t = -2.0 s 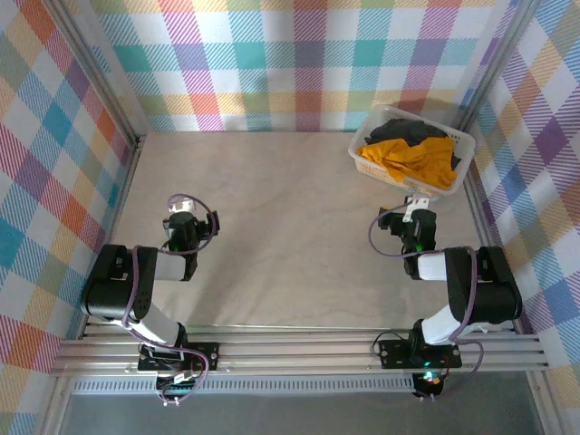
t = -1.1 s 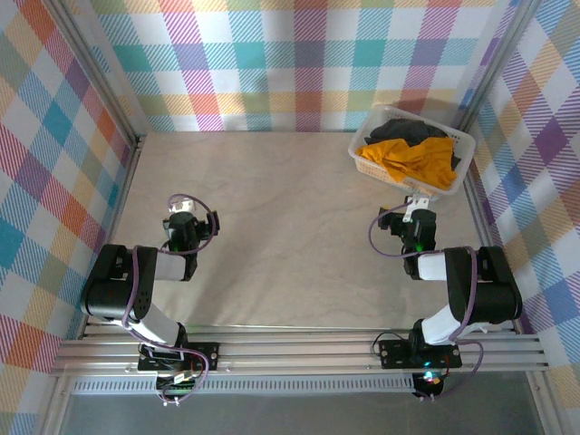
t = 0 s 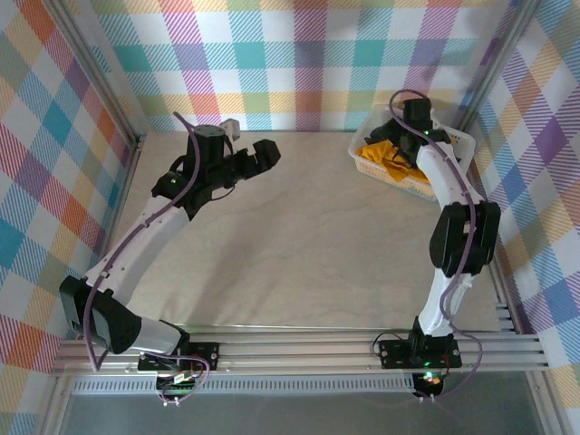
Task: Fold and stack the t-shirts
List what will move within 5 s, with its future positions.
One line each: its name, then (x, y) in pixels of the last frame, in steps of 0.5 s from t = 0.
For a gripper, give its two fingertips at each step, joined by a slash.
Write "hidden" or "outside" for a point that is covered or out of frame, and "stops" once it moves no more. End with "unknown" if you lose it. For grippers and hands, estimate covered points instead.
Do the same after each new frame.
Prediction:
orange t-shirt: (410, 160) (408, 160) (392, 150) (330, 198) (267, 247) (267, 247) (267, 247) (272, 244) (278, 242) (280, 235) (281, 227)
robot's left gripper: (248, 163)/(274, 151) (253, 164)/(277, 154) (240, 174)/(267, 163) (212, 182)/(243, 168) (208, 219)/(237, 207) (204, 273)/(222, 254) (219, 286)/(230, 272) (207, 239)/(207, 239) (189, 250)/(189, 250) (190, 191)/(191, 190) (171, 166)/(171, 166)
robot's right gripper: (390, 133)/(411, 153) (391, 154)/(394, 157) (386, 118)/(387, 118) (317, 89)/(318, 89) (308, 199)/(326, 204) (308, 223)/(324, 230) (314, 254)/(329, 263) (336, 248)/(337, 248) (356, 222)/(356, 222) (366, 178)/(366, 178) (374, 183)/(387, 187)

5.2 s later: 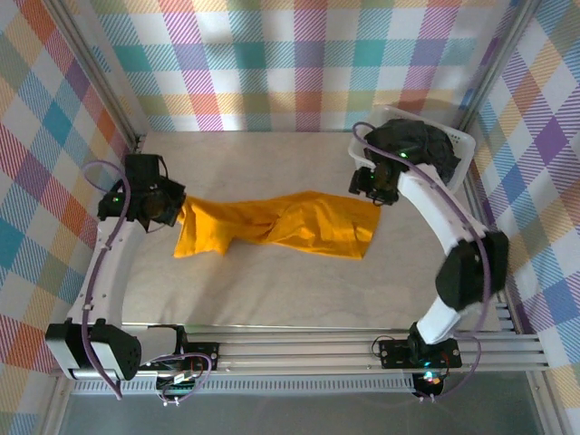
orange t-shirt: (281, 224) (282, 227) (283, 228) (283, 228) (283, 228) (283, 228) (283, 228) (284, 211) (285, 190) (276, 177) (261, 170)
white plastic laundry basket: (411, 152) (419, 151) (426, 152) (432, 153) stops
dark grey t-shirts: (412, 150) (419, 150) (425, 152) (431, 153) stops
robot's left gripper: (180, 199)/(180, 199) (188, 212)/(189, 211) (188, 211)/(189, 211) (179, 233)/(179, 233) (174, 239)/(174, 239) (176, 228)/(176, 228) (178, 224)/(178, 224) (180, 214)/(180, 214) (181, 175)/(181, 175) (167, 140)/(167, 139) (102, 121)/(102, 121)
robot's right gripper: (358, 190)/(379, 196) (356, 172)/(369, 181) (373, 164)/(385, 175) (339, 185)/(353, 193) (339, 191)/(351, 195) (334, 202)/(344, 205) (336, 203)/(341, 205) (344, 193)/(345, 193) (364, 129)/(364, 129) (389, 103)/(390, 104) (432, 94)/(432, 95)

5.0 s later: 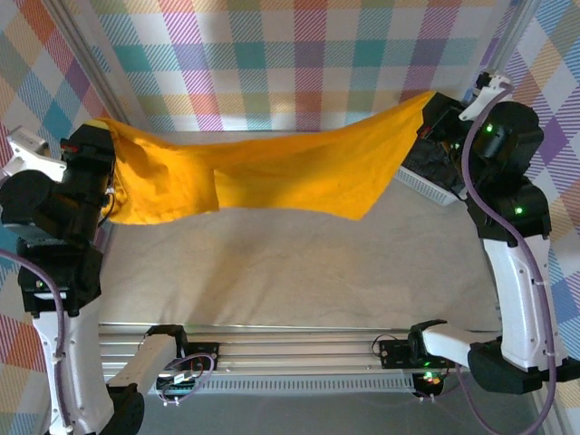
orange t-shirt: (261, 170) (266, 202) (257, 194) (247, 186) (247, 188) (248, 190) (264, 206) (268, 210) stops
robot's left gripper: (101, 121)/(101, 121) (159, 125)/(160, 125) (129, 50)/(129, 49) (167, 220)/(175, 201) (184, 242)/(190, 230) (196, 230)/(202, 220) (208, 245)/(215, 236) (197, 248)/(207, 237) (196, 318)/(207, 306) (209, 317)/(213, 312) (204, 304)/(204, 304)
robot's right gripper: (432, 95)/(433, 95) (377, 92)/(378, 92) (422, 35)/(423, 35) (382, 182)/(393, 192) (338, 192)/(349, 198) (329, 199)/(339, 204) (355, 235)/(366, 240) (353, 230)/(366, 236) (362, 240)/(376, 247) (364, 254)/(379, 261) (373, 252)/(387, 260)

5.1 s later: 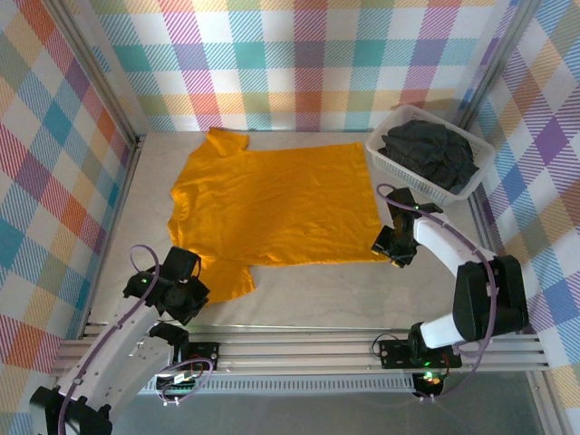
robot's left gripper: (202, 305)/(203, 304) (200, 306)/(200, 306) (197, 305)/(197, 305) (192, 308)/(193, 308) (195, 233)/(196, 233) (188, 198)/(189, 198) (180, 188)/(181, 188) (183, 186)/(183, 185) (190, 174)/(191, 174) (169, 206)/(178, 197) (180, 235)/(184, 229)
robot's right gripper: (377, 253)/(391, 261) (380, 256)/(388, 262) (382, 258)/(382, 258) (380, 273)/(381, 274) (371, 245)/(371, 245) (369, 225)/(369, 225) (370, 215)/(370, 216) (370, 215)/(370, 215) (369, 209)/(370, 210) (364, 210)/(377, 219) (352, 231)/(358, 235)

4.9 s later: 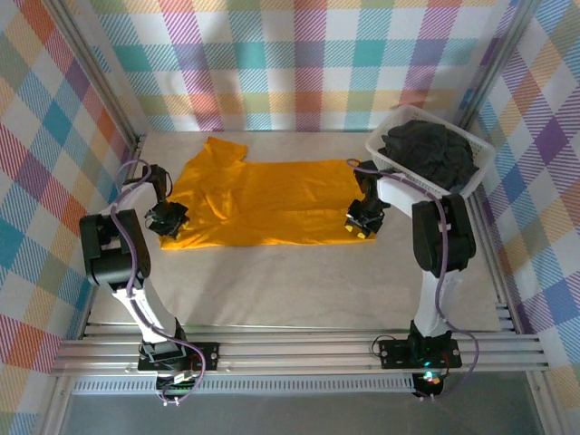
orange t-shirt: (264, 201) (269, 211) (275, 223) stops
robot's left gripper: (179, 235)/(184, 229) (183, 249)/(187, 244) (179, 265)/(188, 257) (237, 211)/(249, 207) (235, 218)/(244, 216) (227, 218)/(232, 217) (239, 204)/(243, 203) (238, 213)/(243, 212) (235, 218)/(241, 217) (237, 219)/(237, 219) (243, 214)/(243, 214)
robot's right gripper: (352, 230)/(359, 234) (362, 244)/(369, 248) (375, 263)/(385, 269) (344, 214)/(360, 223) (341, 213)/(357, 222) stops

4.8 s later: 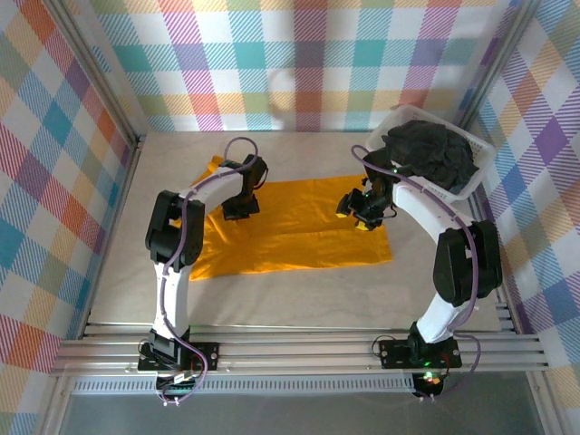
orange t-shirt: (275, 223) (275, 223) (275, 223) (277, 226) (281, 233) stops
robot's left gripper: (238, 218)/(239, 218) (246, 213)/(246, 213) (223, 223)/(230, 220) (203, 254)/(208, 251) (206, 263)/(212, 261) (210, 182)/(221, 175) (215, 157)/(224, 152) (225, 164)/(232, 161) (228, 164)/(228, 164) (231, 152)/(232, 152) (235, 147)/(235, 146)
robot's right gripper: (340, 216)/(355, 225) (340, 216)/(355, 224) (353, 230)/(366, 238) (354, 253)/(367, 258) (368, 272)/(382, 278) (365, 204)/(379, 212) (360, 188)/(374, 195) (360, 183)/(374, 191) (369, 187)/(383, 196) (378, 193)/(390, 201) (374, 193)/(387, 200)

